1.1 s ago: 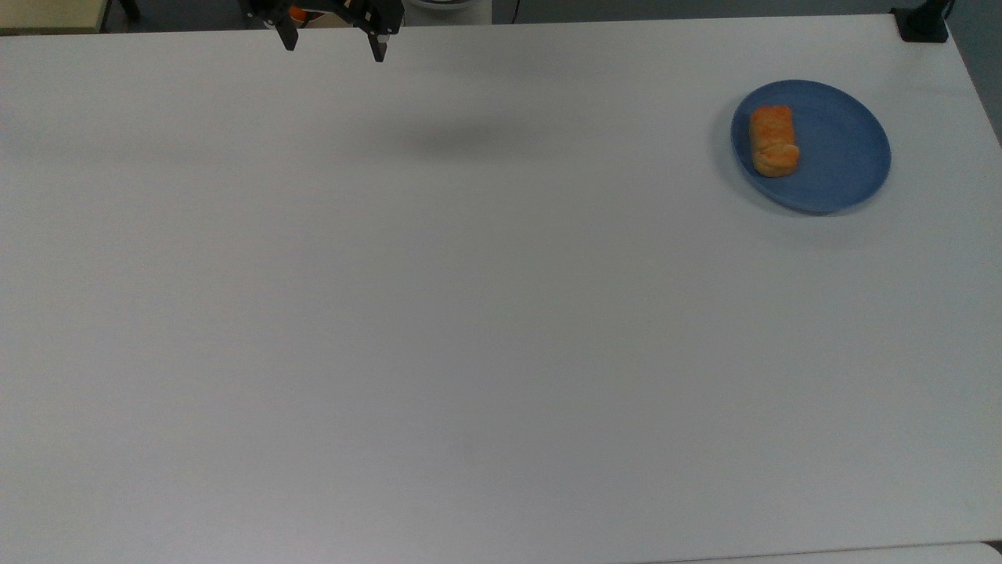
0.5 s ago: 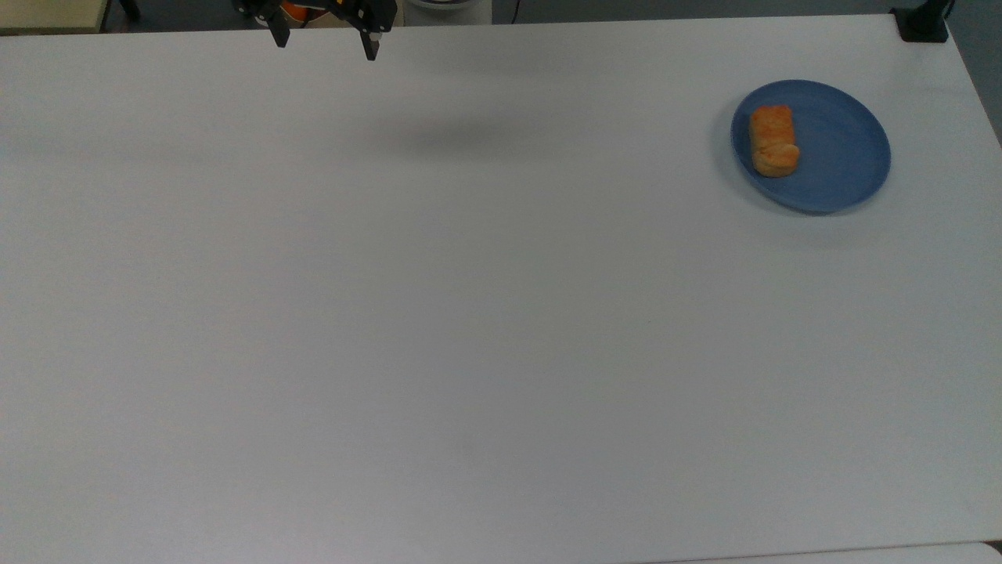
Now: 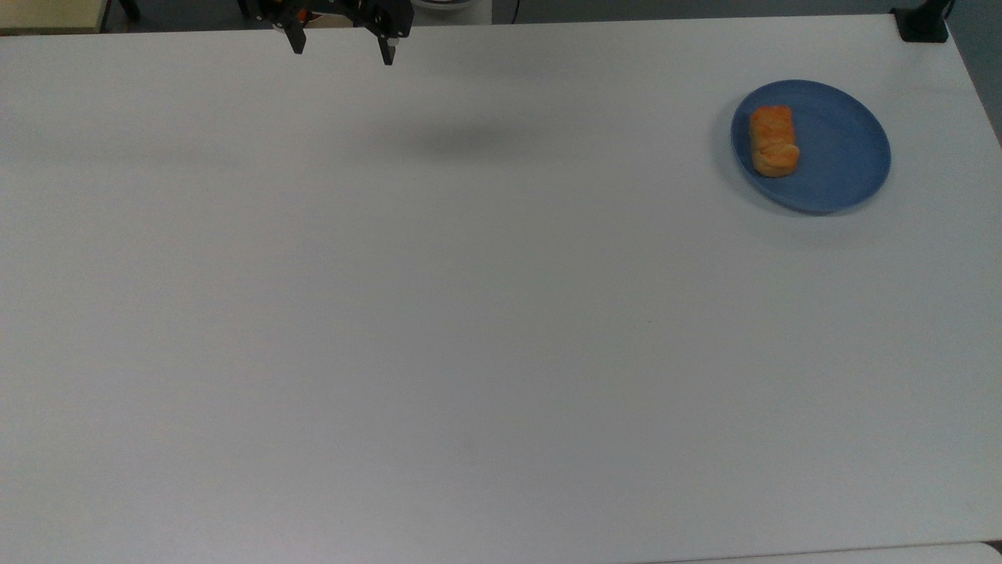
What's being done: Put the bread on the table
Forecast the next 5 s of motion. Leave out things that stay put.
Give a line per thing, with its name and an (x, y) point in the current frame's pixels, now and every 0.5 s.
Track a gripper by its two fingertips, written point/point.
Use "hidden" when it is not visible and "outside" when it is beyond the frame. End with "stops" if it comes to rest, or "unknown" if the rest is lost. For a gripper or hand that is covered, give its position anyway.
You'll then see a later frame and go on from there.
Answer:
golden bread pastry: (773, 141) (773, 141) (773, 141) (773, 141) (773, 141) (773, 141) (773, 141) (772, 141) (778, 140) (761, 128) (707, 102)
gripper: (318, 64)/(395, 70) (443, 61)/(524, 52) (632, 24)/(712, 5) (732, 86)/(804, 70) (735, 113)/(799, 105) (747, 128)/(808, 122) (753, 130)/(812, 125) (762, 134)/(803, 131) (771, 136)/(793, 134) (790, 114)/(814, 111) (702, 85)/(727, 84)

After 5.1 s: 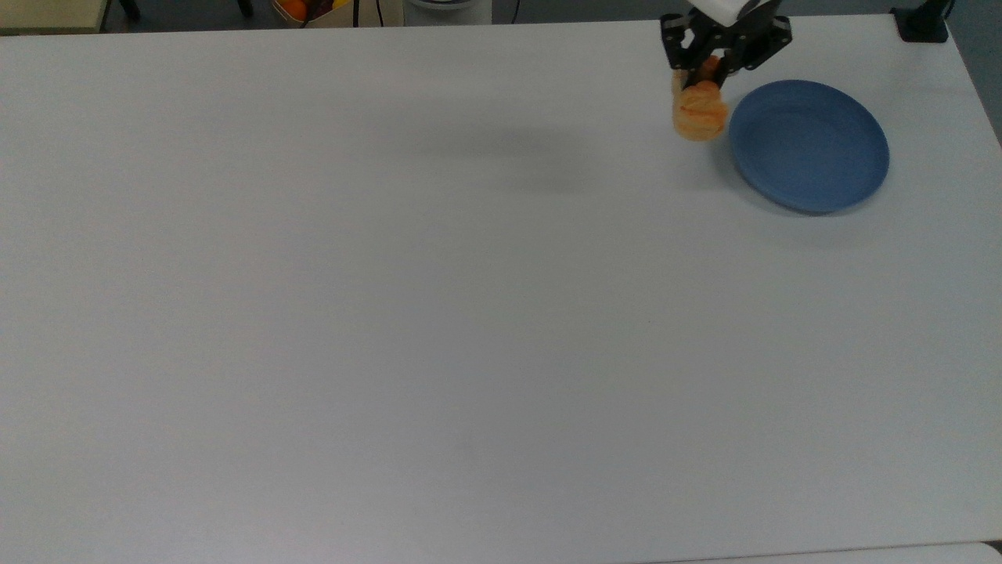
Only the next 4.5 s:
golden bread pastry: (700, 99) (492, 131) (268, 151) (130, 158) (95, 167) stops
gripper: (685, 88)/(710, 87) (492, 131)/(518, 132) (254, 150)/(280, 152) (142, 171)/(166, 174) (117, 181)/(140, 184) (116, 185)/(143, 188) (79, 171)/(144, 178) (144, 129)/(211, 139) (359, 89)/(434, 99) (407, 84)/(483, 91)

